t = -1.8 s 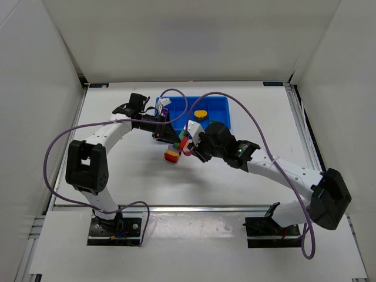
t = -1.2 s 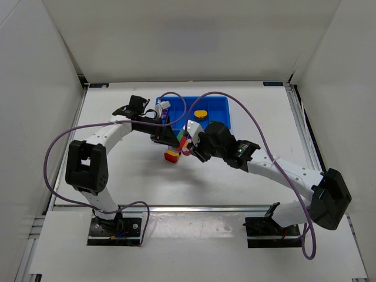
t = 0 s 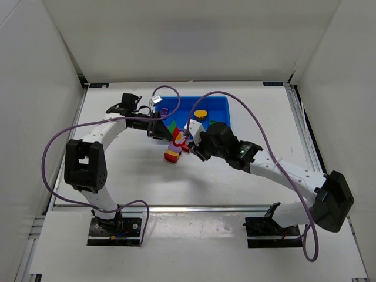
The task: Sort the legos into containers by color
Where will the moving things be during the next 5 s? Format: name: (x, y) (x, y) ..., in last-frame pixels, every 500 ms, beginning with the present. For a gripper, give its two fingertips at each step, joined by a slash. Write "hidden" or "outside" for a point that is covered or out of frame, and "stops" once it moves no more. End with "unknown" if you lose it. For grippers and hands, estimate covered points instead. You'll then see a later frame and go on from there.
red rounded flower brick: (180, 139) (171, 132) (158, 132) (151, 128) (150, 121) (154, 120) (164, 123) (168, 126) (170, 128) (173, 129) (175, 117)
red curved brick: (176, 133) (165, 127) (153, 128) (147, 124) (146, 118) (150, 117) (158, 119) (161, 122) (164, 123) (166, 124) (156, 117)
small green brick: (172, 126) (161, 121) (148, 122) (141, 118) (142, 110) (145, 110) (153, 112) (157, 113) (161, 115) (163, 116) (152, 110)
robot's left gripper: (173, 139)/(174, 138) (162, 133)/(163, 132) (148, 134)/(153, 135) (141, 130)/(147, 130) (141, 122)/(147, 123) (143, 121)/(148, 121) (157, 125)/(159, 125) (161, 127)/(161, 127) (166, 130)/(166, 130) (166, 129)/(166, 130) (150, 118)/(151, 118)
robot's right gripper: (191, 151)/(194, 145) (200, 151)/(204, 146) (195, 111)/(200, 107) (210, 100)/(215, 98) (214, 108)/(218, 106) (211, 111)/(223, 107) (197, 111)/(201, 106) (184, 125)/(183, 121) (175, 129)/(175, 126) (173, 131)/(172, 130) (187, 124)/(188, 123)

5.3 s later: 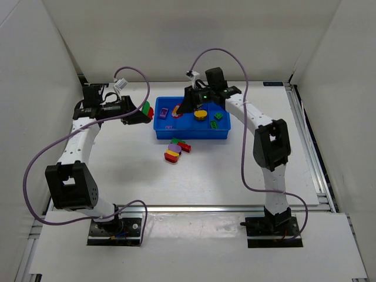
red rounded flower brick: (177, 111) (183, 116) (185, 119) stops
red curved brick: (150, 113) (150, 114) (152, 117) (156, 117) (157, 117) (157, 117) (157, 118) (158, 121) (160, 126) (165, 128) (177, 129)
small green brick: (145, 113) (144, 113) (146, 116) (150, 116) (152, 116) (152, 116) (153, 116) (154, 118) (157, 120) (157, 119) (155, 116)
small green brick: (146, 107) (145, 108) (148, 110) (152, 110) (153, 110) (154, 110) (155, 110) (155, 117) (155, 126) (159, 131) (170, 133)
robot's left gripper: (149, 118)/(151, 119) (147, 120)/(150, 120) (150, 122)/(151, 122) (156, 125)/(156, 124) (157, 123)/(157, 123) (158, 123)/(157, 123) (158, 123)/(157, 123) (158, 123)/(157, 123) (158, 124)/(157, 123) (158, 123)/(157, 123) (153, 119)/(153, 120)
robot's right gripper: (177, 112)/(179, 111) (180, 116)/(186, 113) (172, 115)/(180, 108) (164, 109)/(167, 106) (160, 112)/(163, 111) (157, 117)/(158, 115) (157, 118)/(158, 117) (157, 121)/(157, 120) (161, 126)/(161, 125) (162, 126)/(162, 125) (176, 129)/(176, 128)

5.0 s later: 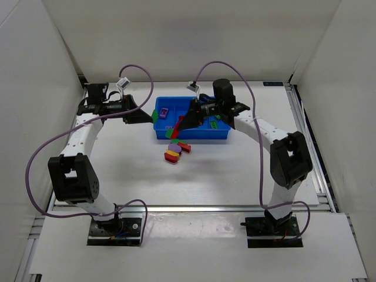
red curved brick: (176, 129) (214, 127) (237, 129) (242, 129) (228, 123) (210, 117) (202, 117) (202, 118) (205, 119) (204, 118) (201, 118)
small green brick: (154, 116) (187, 108) (214, 108) (217, 119) (219, 122) stops
small green brick: (169, 133) (207, 128) (232, 129) (236, 129) (222, 124) (204, 118) (196, 118) stops
robot's left gripper: (153, 119)/(153, 119) (181, 115)/(183, 116) (212, 110)/(215, 111) (214, 115)/(219, 117) (208, 104)/(210, 105) (196, 118)/(195, 118) (192, 114)/(192, 115) (197, 118)/(195, 120) (193, 121)/(192, 122) (190, 118)/(188, 119) (192, 118)/(191, 119)
robot's right gripper: (176, 129)/(177, 128) (216, 122)/(218, 121) (240, 128)/(243, 127) (245, 128)/(248, 127) (227, 125)/(229, 124) (213, 109)/(214, 108) (204, 114)/(204, 113) (204, 115)/(204, 114) (206, 115)/(206, 114) (205, 117)/(205, 116) (203, 112)/(203, 112)

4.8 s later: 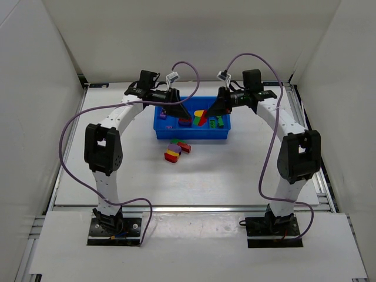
red curved brick: (203, 118) (200, 117) (197, 116) (204, 121) (210, 125) (187, 114) (182, 111) stops
small green brick: (197, 120) (194, 120) (191, 119) (186, 115) (180, 110) (160, 109) (156, 112) (178, 113) (202, 115) (216, 117) (216, 121)
robot's left gripper: (191, 117)/(190, 118) (193, 117)/(191, 118) (194, 118)/(193, 119) (192, 118)/(192, 118) (182, 111)/(182, 111) (158, 108)/(160, 109) (155, 112)/(157, 113) (180, 111)/(182, 111) (210, 112)/(213, 114) (213, 112)/(221, 116) (205, 89)/(216, 94)
robot's right gripper: (204, 115)/(204, 115) (200, 113)/(200, 112) (198, 113)/(198, 113) (200, 115)/(200, 114) (211, 123)/(212, 122) (184, 112)/(187, 110) (180, 108)/(191, 103) (202, 96)/(215, 90) (256, 129)/(274, 124) (258, 134)/(276, 129) (249, 135)/(265, 130)

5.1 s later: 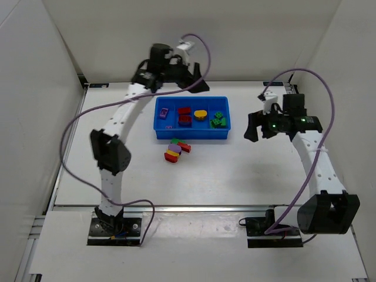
red rounded brick: (171, 158) (171, 158) (171, 158) (171, 158) (171, 158) (171, 158) (170, 155) (173, 144) (173, 137) (170, 136) (168, 137)
yellow curved brick: (173, 153) (173, 153) (173, 153) (173, 153) (173, 153) (173, 153) (172, 150) (176, 140) (176, 132) (173, 132) (171, 132)
purple oval brick: (175, 148) (175, 148) (175, 148) (175, 148) (175, 148) (175, 148) (174, 145) (179, 135) (180, 127) (177, 126) (174, 127)
small green brick: (176, 142) (176, 142) (176, 142) (176, 142) (176, 142) (176, 142) (175, 139) (180, 127) (182, 119) (179, 118) (176, 119)
long red brick: (184, 147) (184, 147) (184, 147) (184, 147) (184, 147) (184, 147) (183, 144) (187, 133) (188, 126) (185, 125) (183, 126)
robot's left gripper: (197, 83)/(208, 88) (135, 106)/(145, 105) (129, 119)/(141, 119) (126, 124)/(139, 124) (123, 124)/(138, 123) (123, 124)/(137, 124) (123, 124)/(137, 124) (136, 141)/(146, 142) (149, 134)/(151, 131) (157, 132)/(161, 130) (159, 136)/(164, 134)
robot's right gripper: (244, 136)/(259, 130) (198, 149)/(198, 134) (189, 160)/(181, 147) (187, 155)/(188, 149) (185, 151)/(189, 144) (184, 149)/(188, 142) (186, 149)/(188, 146) (193, 149)/(196, 146) (193, 131)/(196, 129) (189, 134)/(192, 131) (186, 134)/(189, 131)

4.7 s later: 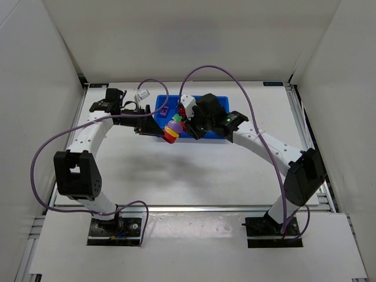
red rounded brick: (169, 137) (167, 138) (167, 138) (167, 138) (170, 148) (174, 166) (173, 175) (178, 182) (183, 189) stops
yellow curved brick: (172, 132) (170, 133) (170, 132) (170, 132) (174, 143) (178, 161) (178, 175) (180, 180) (182, 185) stops
purple oval brick: (175, 126) (174, 127) (173, 126) (174, 126) (184, 118) (196, 127) (200, 127) (192, 133) (184, 138) (182, 140) (180, 141)
small green brick: (177, 119) (176, 119) (175, 118) (175, 118) (187, 109) (199, 118) (203, 118) (194, 123) (186, 128) (185, 125) (196, 118)
long red brick: (183, 126) (182, 126) (181, 125) (181, 125) (193, 116) (205, 125) (208, 127) (201, 130) (193, 134) (191, 132) (201, 126)
robot's left gripper: (159, 134)/(164, 133) (160, 135)/(164, 133) (163, 133)/(164, 132) (163, 134)/(164, 133) (166, 144)/(167, 143) (172, 158)/(174, 162) (168, 157)/(174, 165) (174, 135)/(177, 135) (176, 136)/(179, 135) (179, 137)/(180, 137) (177, 146)/(179, 146)
robot's right gripper: (187, 133)/(190, 130) (186, 134)/(189, 131) (185, 133)/(188, 130) (186, 132)/(189, 128) (197, 123)/(200, 120) (209, 133)/(212, 130) (212, 134)/(215, 131) (201, 142)/(203, 138) (195, 145)/(197, 141) (195, 141)/(197, 137) (201, 132)/(204, 129)

